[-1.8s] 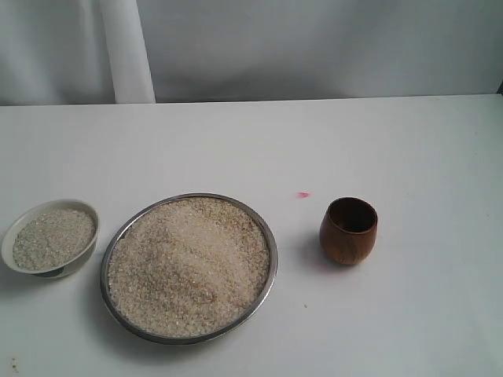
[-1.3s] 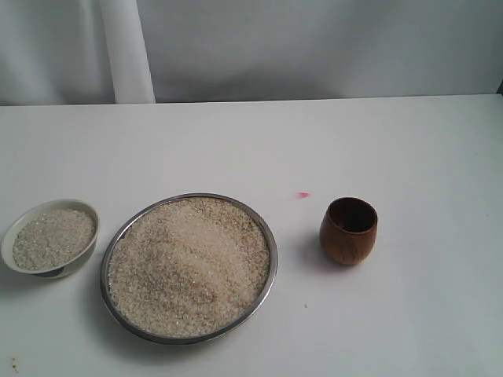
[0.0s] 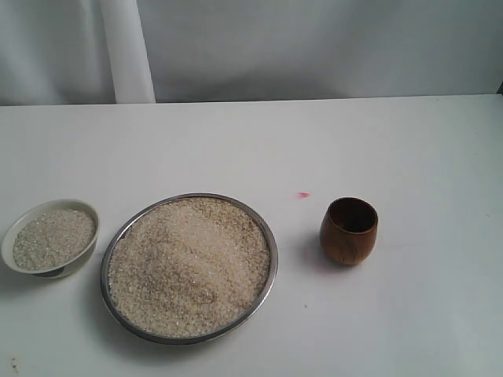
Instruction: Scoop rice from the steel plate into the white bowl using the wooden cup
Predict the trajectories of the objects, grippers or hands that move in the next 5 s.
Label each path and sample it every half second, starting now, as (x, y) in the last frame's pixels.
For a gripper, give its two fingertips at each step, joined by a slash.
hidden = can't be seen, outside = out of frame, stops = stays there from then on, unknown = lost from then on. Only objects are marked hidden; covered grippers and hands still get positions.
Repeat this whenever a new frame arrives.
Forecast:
robot's right gripper: outside outside (405, 114)/(492, 91) (403, 100)/(492, 76) (392, 133)/(477, 106) (327, 240)/(383, 204) (323, 259)/(372, 217) (316, 245)/(364, 207) (312, 237)/(358, 199) (310, 238)/(355, 203) (310, 241)/(354, 206)

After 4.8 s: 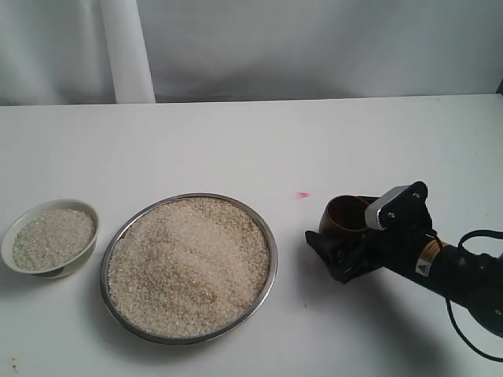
wooden cup: (347, 229) (347, 229) (348, 227) (351, 224) (353, 211) (353, 192) (286, 175) (243, 169) (245, 180) (241, 185) (237, 217)
robot's right gripper: (308, 236)/(354, 202) (313, 245)/(357, 211) (315, 241)/(356, 210) (319, 237)/(352, 212) (320, 229)/(353, 202) (320, 206)/(355, 177) (269, 208)/(297, 163) (222, 179)/(229, 118) (270, 197)/(242, 146) (269, 195)/(234, 154) (271, 231)/(233, 194)

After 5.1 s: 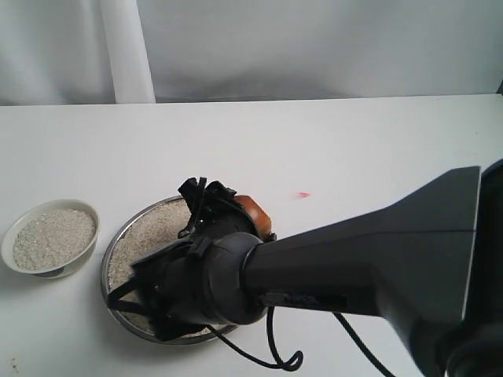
wooden cup: (237, 224) (230, 234) (230, 236) (214, 246) hidden hidden hidden (159, 215) (143, 170) (130, 162) (104, 168)
steel plate of rice: (189, 268) (189, 268) (189, 266) (183, 261) (177, 254) (175, 250) stops
robot's right gripper: (268, 234)/(232, 197) (260, 250)/(225, 212) (256, 255)/(224, 215) (239, 269)/(214, 223) (218, 276)/(198, 227) (193, 274)/(191, 221) (174, 265)/(186, 214) (167, 261)/(188, 212) (131, 207)/(161, 161) (114, 182)/(142, 132) (78, 179)/(98, 125)

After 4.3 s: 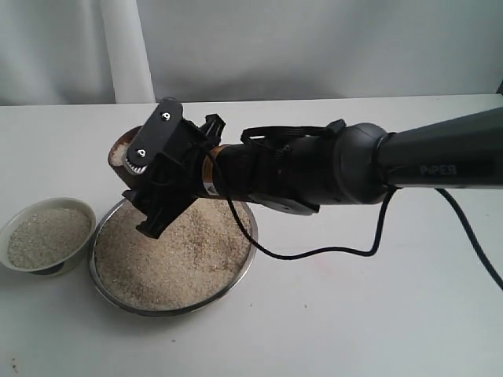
wooden cup: (140, 160) (114, 166) (89, 171) (74, 176) (72, 174) (66, 173) (57, 175) (51, 176) (43, 179) (47, 175) (48, 174)
robot's right gripper: (129, 192)/(159, 146) (89, 157)/(116, 105) (75, 196)/(85, 142) (86, 199)/(82, 145) (83, 191)/(72, 138) (91, 182)/(69, 131) (89, 176)/(59, 129) (99, 183)/(64, 143) (73, 179)/(25, 144) (73, 165)/(22, 133) (76, 168)/(23, 137)

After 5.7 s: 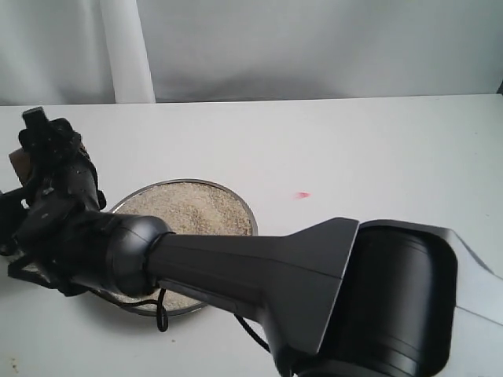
wooden cup: (46, 169) hidden (131, 108) (221, 139) (238, 169) hidden (222, 190) (211, 207) (193, 234) (175, 236) (168, 232)
robot's right gripper: (73, 172)/(47, 122) (20, 137)/(25, 70) (202, 135)/(203, 79) (241, 176)/(236, 125) (249, 194)/(236, 145) (248, 197)/(221, 155) (257, 200)/(225, 164) (227, 223)/(196, 186) (208, 241)/(180, 200) (194, 247)/(178, 201) (179, 252)/(168, 205)

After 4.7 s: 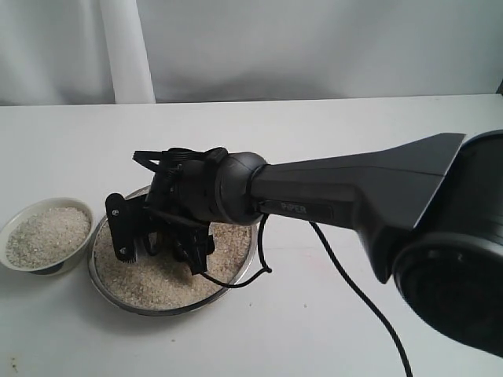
wooden cup: (173, 233) (165, 231) (164, 221) (165, 221) (156, 202) (142, 157) (130, 149) (111, 164) (74, 165) (59, 173) (57, 178)
robot's right gripper: (190, 249)/(179, 202) (175, 254)/(166, 206) (172, 251)/(174, 203) (165, 250)/(173, 203) (156, 244)/(172, 195) (126, 181)/(154, 131) (120, 167)/(150, 116) (87, 177)/(110, 125) (68, 193)/(69, 138) (81, 180)/(67, 126) (89, 188)/(62, 141)

